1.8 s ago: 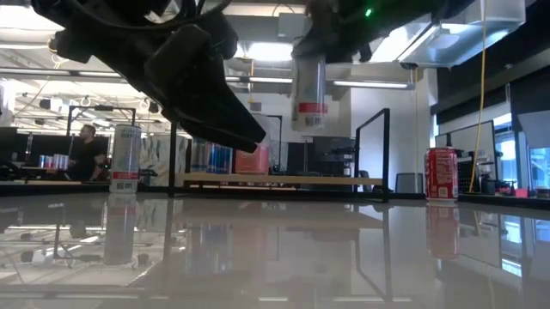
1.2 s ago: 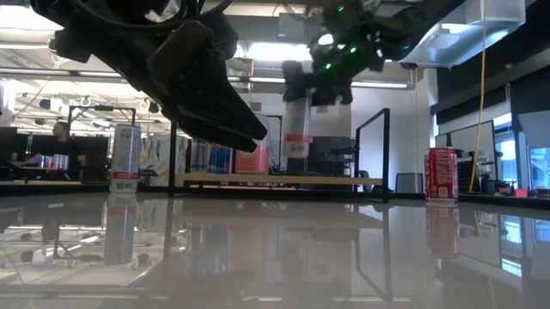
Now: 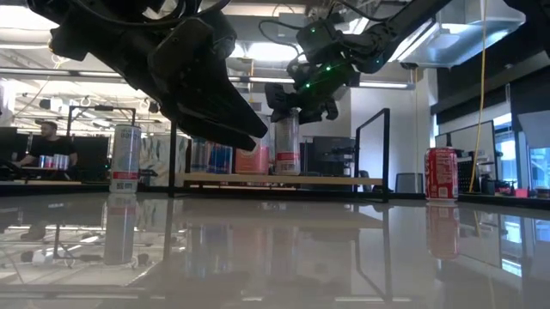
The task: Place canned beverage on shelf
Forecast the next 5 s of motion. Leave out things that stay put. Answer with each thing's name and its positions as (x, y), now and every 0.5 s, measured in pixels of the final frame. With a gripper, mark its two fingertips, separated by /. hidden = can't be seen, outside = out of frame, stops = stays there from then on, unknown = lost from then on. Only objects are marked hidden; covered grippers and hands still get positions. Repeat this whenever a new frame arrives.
white Celsius Peach Vibe can: (287, 142) (300, 109) (320, 106) (333, 142) (330, 143) (330, 143) (330, 143) (330, 143) (330, 143) (327, 142) (324, 142)
robot's left gripper: (255, 148)/(265, 135) (255, 148)/(265, 134) (257, 145)/(269, 128) (258, 144)/(269, 128) (262, 139)/(273, 121) (264, 135)/(277, 117) (287, 130)/(303, 107) (286, 150)/(311, 137) (281, 150)/(308, 139) (276, 149)/(304, 140) (270, 144)/(292, 129)
robot's right gripper: (274, 119)/(291, 122) (281, 83)/(297, 85) (293, 61)/(300, 75) (313, 95)/(315, 110) (314, 104)/(314, 117) (335, 56)/(330, 74) (372, 139)/(373, 141) (335, 136)/(343, 138) (343, 138)/(351, 144) (353, 145)/(356, 156) (350, 146)/(360, 147)

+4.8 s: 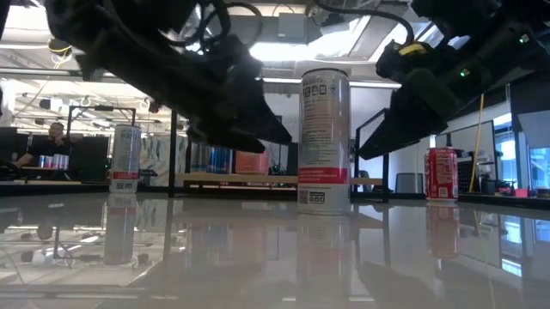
white Celsius Peach Vibe can: (325, 142) (324, 142) (324, 142) (325, 142) (325, 142) (325, 142) (325, 142) (324, 142) (320, 138) (311, 129) (302, 120)
robot's left gripper: (266, 150)/(291, 142) (281, 147)/(307, 131) (275, 157)/(302, 148) (270, 162)/(296, 157) (261, 170)/(286, 171) (246, 172)/(266, 177) (245, 172)/(266, 176) (245, 172)/(266, 176) stops
robot's right gripper: (359, 155)/(363, 158) (337, 128)/(347, 132) (345, 136)/(350, 142) (346, 129)/(346, 142) (351, 106)/(344, 125) (325, 30)/(324, 48) (313, 46)/(312, 67) (318, 81)/(316, 98) (317, 83)/(314, 94) (296, 32)/(301, 37) (298, 74)/(308, 80)

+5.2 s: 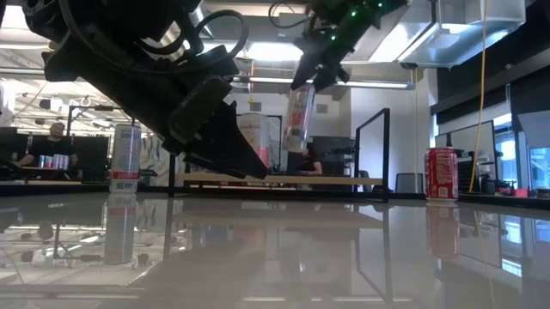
white Celsius Peach Vibe can: (298, 117) (292, 130) (288, 141) stops
robot's left gripper: (246, 176)/(265, 176) (246, 176)/(265, 176) (246, 177)/(264, 177) (246, 176)/(264, 177) (246, 176)/(264, 177) (253, 175)/(271, 171) (225, 89)/(235, 70) (174, 57)/(194, 55) (139, 90)/(162, 92) (126, 115)/(149, 122) (122, 121)/(144, 132)
robot's right gripper: (294, 87)/(306, 93) (287, 103)/(299, 108) (282, 111)/(294, 115) (280, 113)/(294, 118) (282, 101)/(299, 108) (321, 43)/(331, 56) (352, 66)/(356, 77) (346, 54)/(346, 69) (348, 35)/(342, 54) (349, 39)/(341, 52) (348, 36)/(341, 49)

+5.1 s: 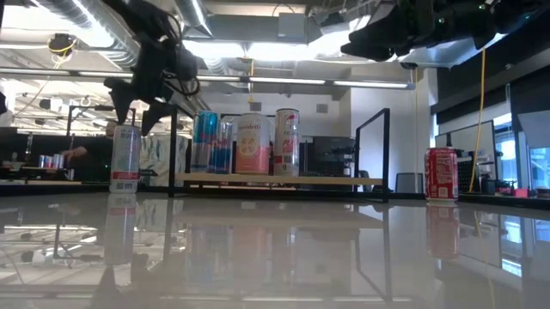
white Celsius Peach Vibe can: (125, 159) (125, 159) (133, 159) (128, 154) (126, 135) (136, 109) (196, 92) (219, 122) (188, 96) (168, 118) (175, 123)
robot's left gripper: (121, 123)/(141, 135) (117, 129)/(139, 140) (124, 135)/(145, 141) (125, 135)/(138, 139) (121, 111)/(133, 111) (124, 88)/(130, 80) (190, 60)/(183, 40) (217, 96)/(197, 92) (183, 63)/(164, 40) (175, 86)/(151, 65) (184, 85)/(165, 63)
robot's right gripper: (348, 37)/(341, 50) (349, 38)/(341, 51) (349, 38)/(341, 51) (349, 38)/(341, 51) (349, 38)/(341, 51) (349, 38)/(341, 50) (374, 1)/(346, 26) outside/(364, 30) (380, 37)/(347, 74) (374, 35)/(342, 72) (374, 35)/(342, 72)

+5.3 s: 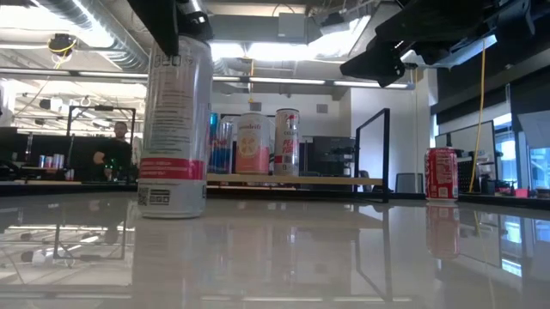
white Celsius Peach Vibe can: (176, 127) (180, 129) (181, 130) (181, 130) (180, 128) (176, 128) (159, 126) stops
robot's left gripper: (195, 82)/(173, 55) (189, 46)/(172, 24) (109, 96)/(89, 94) (145, 147)/(145, 140) (136, 150)/(123, 133) (173, 115)/(161, 90) (129, 151)/(123, 148) (130, 152)/(121, 154) (135, 158)/(129, 164) (144, 153)/(141, 160) (145, 152)/(141, 159)
robot's right gripper: (374, 35)/(342, 72) (372, 33)/(341, 70) (322, 26)/(302, 65) (244, 112)/(262, 118) (200, 124)/(225, 126) (189, 112)/(211, 119) (191, 123)/(210, 131) (195, 81)/(210, 101) (167, 26)/(188, 58) (150, 35)/(175, 68) (136, 48)/(164, 77)

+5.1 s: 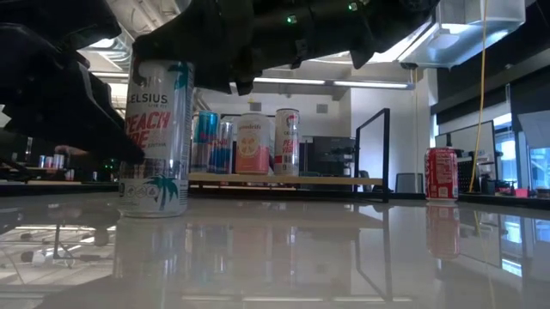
white Celsius Peach Vibe can: (156, 126) (216, 94) (273, 59) (303, 73) (294, 108) (289, 130) (289, 133) stops
robot's left gripper: (145, 151)/(141, 159) (146, 151)/(142, 158) (149, 146)/(148, 151) (151, 142)/(152, 147) stops
robot's right gripper: (139, 52)/(163, 77) (172, 40)/(185, 57) (260, 5)/(267, 16) (290, 42)/(297, 50) (284, 81)/(291, 87) (279, 97)/(287, 102) (277, 103)/(285, 107) (276, 107)/(286, 111) (277, 107)/(287, 111) (278, 110)/(291, 114) (280, 94)/(295, 100)

